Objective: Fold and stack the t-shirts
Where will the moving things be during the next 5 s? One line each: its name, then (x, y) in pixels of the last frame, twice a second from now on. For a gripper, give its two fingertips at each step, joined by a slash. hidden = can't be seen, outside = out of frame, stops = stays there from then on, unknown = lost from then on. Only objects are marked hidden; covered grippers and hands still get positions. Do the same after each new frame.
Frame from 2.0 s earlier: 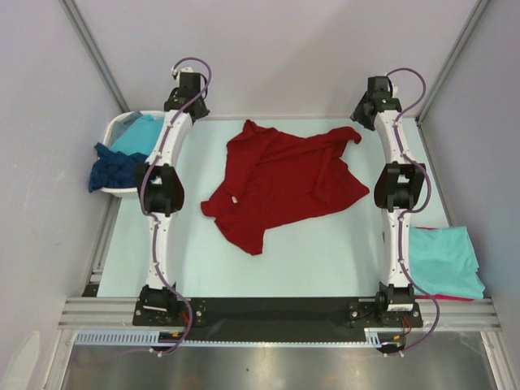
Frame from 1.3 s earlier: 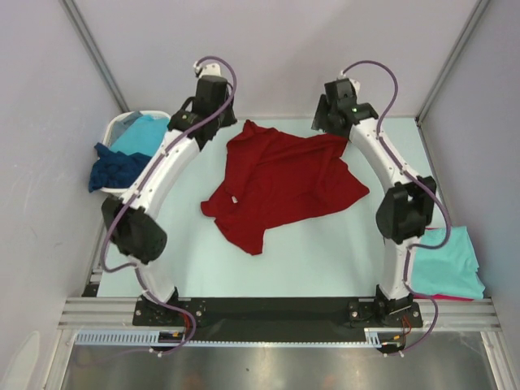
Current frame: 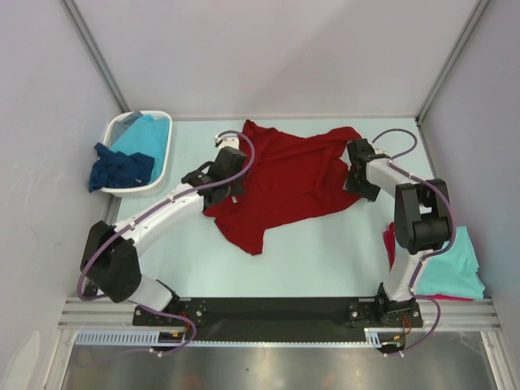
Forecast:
dark red t-shirt: (281, 180) (281, 180) (281, 180) (281, 180) (281, 180) (281, 180) (281, 180) (282, 182) (284, 191) (285, 201) (286, 208)
robot's left gripper: (232, 185)/(239, 185) (234, 186)/(240, 186) (227, 209)/(232, 209) (236, 228)/(242, 228) (232, 241)/(238, 241) (232, 244)/(236, 244) (227, 238)/(227, 238) (207, 229)/(207, 229) (204, 234)/(204, 234) (205, 252)/(205, 252) (207, 261)/(207, 261)
robot's right gripper: (353, 194)/(368, 200) (355, 195)/(356, 196) (356, 196)/(356, 196) (356, 196)/(356, 196) (356, 196)/(356, 196) (356, 196)/(356, 196) (357, 199)/(357, 199) (356, 207)/(356, 207) (362, 223)/(362, 223) (351, 245)/(351, 245) (350, 254)/(350, 254)

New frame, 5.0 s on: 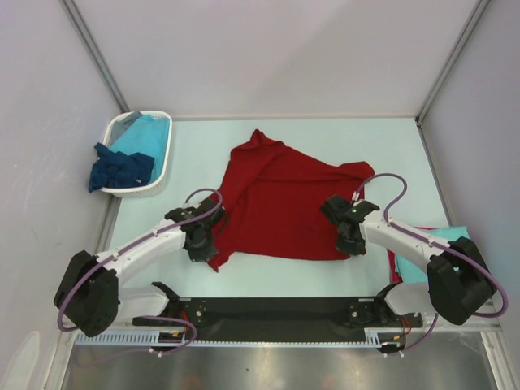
dark red t-shirt: (286, 208) (286, 206) (281, 190) (276, 175) (274, 167) (276, 174) (280, 177) (282, 177) (281, 176) (278, 172) (290, 172)
robot's left gripper: (207, 260)/(207, 260) (208, 247)/(208, 247) (196, 183)/(196, 183) (176, 141)/(176, 141) (170, 109)/(170, 109) (165, 98)/(165, 98) (155, 98)/(155, 98) (177, 104)/(177, 104) (155, 92)/(155, 92) (165, 93)/(165, 93) (186, 96)/(186, 96)
robot's right gripper: (350, 253)/(350, 253) (348, 240)/(348, 240) (360, 176)/(360, 176) (381, 139)/(381, 139) (394, 111)/(394, 111) (404, 102)/(404, 102) (408, 109)/(408, 109) (412, 113)/(412, 113) (409, 100)/(409, 100) (411, 91)/(411, 91) (425, 91)/(425, 91)

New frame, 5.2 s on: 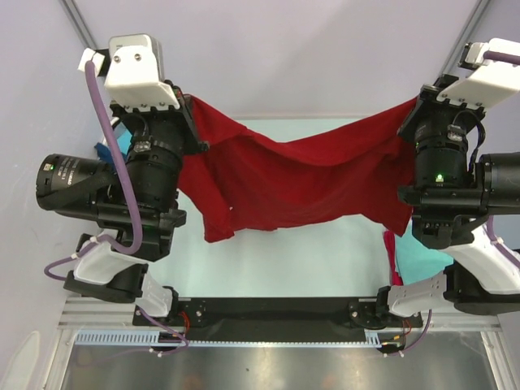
dark red t-shirt: (292, 173) (285, 170) (276, 165) (279, 161) (283, 158) (282, 164) (282, 174) stops
robot's left gripper: (186, 96)/(186, 96) (160, 78)/(160, 78) (158, 76)/(158, 76) (173, 76)/(173, 76) (192, 84)/(192, 84) (206, 94)/(206, 94) (205, 106)/(210, 105) (198, 107)/(210, 104) (207, 148)/(226, 145) (215, 183)/(229, 183) (215, 194)/(228, 194)
robot's right gripper: (425, 91)/(425, 91) (427, 85)/(427, 85) (391, 77)/(391, 77) (385, 71)/(385, 71) (373, 76)/(373, 76) (362, 96)/(362, 96) (354, 112)/(358, 114) (350, 109)/(367, 119) (322, 167)/(339, 172) (337, 173)/(354, 179) (352, 191)/(367, 198)

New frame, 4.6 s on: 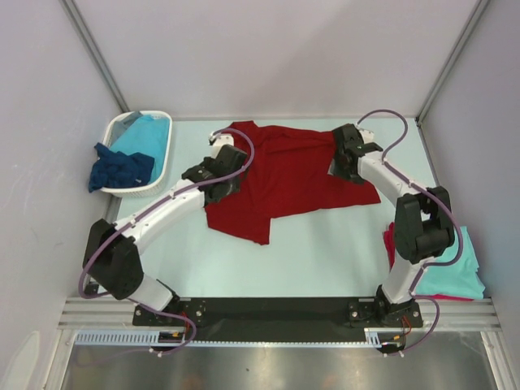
robot's left gripper: (217, 184)/(230, 183) (215, 194)/(228, 194) (216, 197)/(228, 197) (217, 199)/(229, 199) (218, 200)/(231, 200) (219, 199)/(231, 200) (218, 203)/(230, 203) (224, 208)/(234, 207) (228, 227)/(239, 227) (236, 229)/(236, 229) (230, 229)/(240, 229)
robot's right gripper: (338, 176)/(355, 181) (352, 194)/(367, 201) (355, 205)/(366, 211) (354, 204)/(365, 210) (360, 197)/(372, 204) (359, 204)/(370, 210) (359, 203)/(369, 209) (359, 203)/(369, 209) (359, 204)/(369, 209) (357, 203)/(368, 208) (356, 193)/(368, 199)

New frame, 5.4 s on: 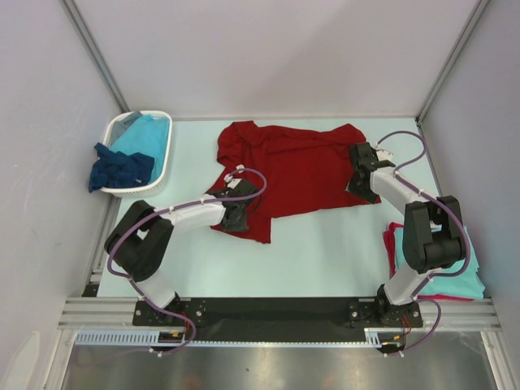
dark red t-shirt: (283, 177) (283, 177) (283, 177) (283, 178) (282, 182) (281, 194) (280, 204) (281, 209) (281, 213) stops
robot's left gripper: (235, 229)/(238, 229) (238, 230)/(238, 230) (237, 229)/(237, 229) (236, 230)/(236, 230) (230, 227)/(230, 227) (222, 240)/(222, 240) (220, 258)/(220, 258) (210, 253)/(230, 253) (219, 202)/(240, 200) (222, 174)/(239, 171) (227, 188)/(243, 185)
robot's right gripper: (356, 194)/(368, 199) (359, 197)/(371, 202) (358, 200)/(369, 205) (361, 198)/(361, 198) (360, 206)/(360, 206) (361, 224)/(361, 224) (351, 245)/(351, 245) (341, 235)/(356, 240) (347, 186)/(362, 192) (345, 158)/(356, 162) (362, 178)/(373, 183)

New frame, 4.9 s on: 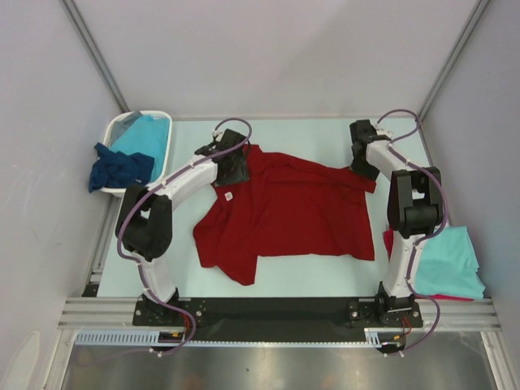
robot's left gripper: (227, 183)/(243, 180) (230, 190)/(245, 187) (230, 190)/(245, 187) (229, 195)/(244, 192) (230, 204)/(245, 202) (231, 202)/(245, 200) (231, 201)/(246, 199) (229, 163)/(242, 159) (232, 149)/(246, 146) (228, 158)/(241, 155) (231, 162)/(239, 160)
robot's right gripper: (360, 174)/(371, 178) (361, 180)/(371, 184) (366, 183)/(366, 183) (366, 150)/(366, 150) (359, 142)/(359, 142) (361, 143)/(361, 143) (362, 141)/(374, 148) (342, 124)/(357, 131) (332, 142)/(347, 147) stops

